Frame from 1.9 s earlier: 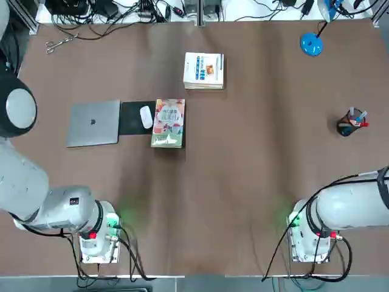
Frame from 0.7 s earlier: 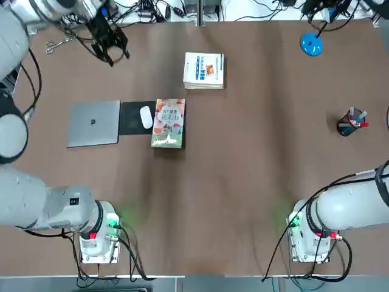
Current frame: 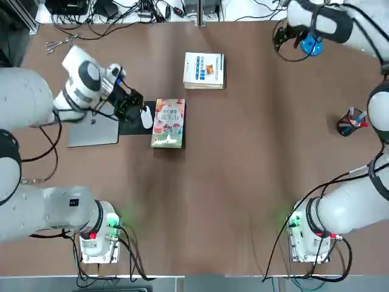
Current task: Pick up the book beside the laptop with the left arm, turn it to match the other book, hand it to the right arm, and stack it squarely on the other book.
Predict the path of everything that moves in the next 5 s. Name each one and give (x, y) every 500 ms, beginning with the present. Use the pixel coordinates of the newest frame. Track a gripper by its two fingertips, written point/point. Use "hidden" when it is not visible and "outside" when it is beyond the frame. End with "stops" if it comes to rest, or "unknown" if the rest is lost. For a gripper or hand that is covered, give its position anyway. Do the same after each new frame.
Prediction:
colorful illustrated book: (168, 123) (168, 123) (168, 123) (168, 123) (168, 123) (168, 123) (169, 122) (171, 119) (171, 106) (170, 82) (171, 57)
left gripper: (133, 123)/(146, 110) (140, 142)/(151, 131) (143, 149)/(154, 137) (151, 144)/(159, 132) (153, 141)/(159, 132) (156, 138)/(160, 133) (160, 137)/(162, 135) (160, 136)/(162, 134) (159, 118)/(160, 116) (158, 93)/(159, 91) (158, 69)/(159, 67)
right gripper: (277, 51)/(295, 48) (277, 56)/(295, 53) (282, 55)/(300, 53) (283, 56)/(301, 54) (285, 54)/(303, 52) (286, 52)/(304, 51) (286, 51)/(304, 50) (285, 48)/(303, 47) stops

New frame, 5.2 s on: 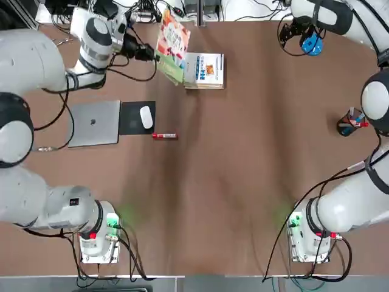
colorful illustrated book: (172, 47) (176, 39) (184, 33) (199, 40) (202, 55) (199, 61) (196, 57) (199, 62) (201, 65) (201, 67) (202, 69)
left gripper: (158, 60)/(159, 58) (160, 48)/(162, 46) (166, 40)/(168, 38) (180, 48)/(182, 46) (182, 57)/(184, 55) (180, 58)/(182, 56) (178, 53)/(180, 51) (181, 59)/(183, 57) (183, 61)/(185, 59) stops
right gripper: (283, 47)/(300, 47) (283, 47)/(300, 47) (283, 48)/(301, 47) (288, 48)/(306, 48) (289, 46)/(307, 47) (284, 46)/(297, 46) (278, 48)/(283, 46) (274, 48)/(277, 47) (265, 49)/(268, 48) (252, 49)/(255, 48) (242, 51)/(245, 50)

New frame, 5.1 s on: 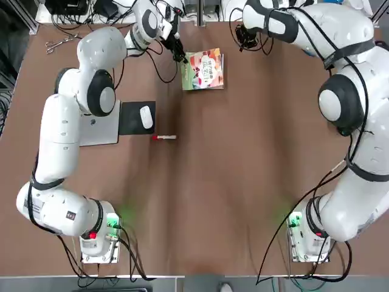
left gripper: (185, 63)/(187, 61) (185, 64)/(187, 52) (179, 39)/(179, 22) (164, 24)/(164, 8) (155, 15)/(154, 1) outside outside outside outside outside outside
right gripper: (240, 51)/(243, 50) (239, 47)/(243, 46) (227, 51)/(230, 50) (210, 57)/(213, 56) (207, 59)/(210, 58) (207, 60)/(210, 59) (208, 61)/(211, 61) (212, 60)/(215, 59) (214, 59)/(217, 58) (211, 58)/(214, 58) (203, 60)/(206, 60)

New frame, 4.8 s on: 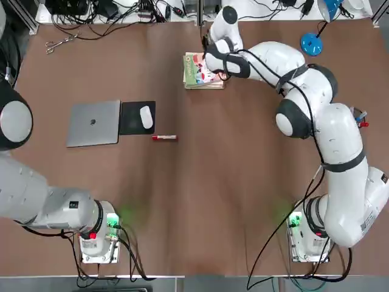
right gripper: (204, 58)/(207, 58) (200, 63)/(203, 62) (196, 68)/(199, 67) (194, 71)/(197, 70) (194, 71)/(197, 70) (195, 70)/(198, 69) (196, 69)/(199, 68) (196, 68)/(199, 68) (196, 68)/(199, 68) (194, 67)/(197, 66) (194, 59)/(197, 58)

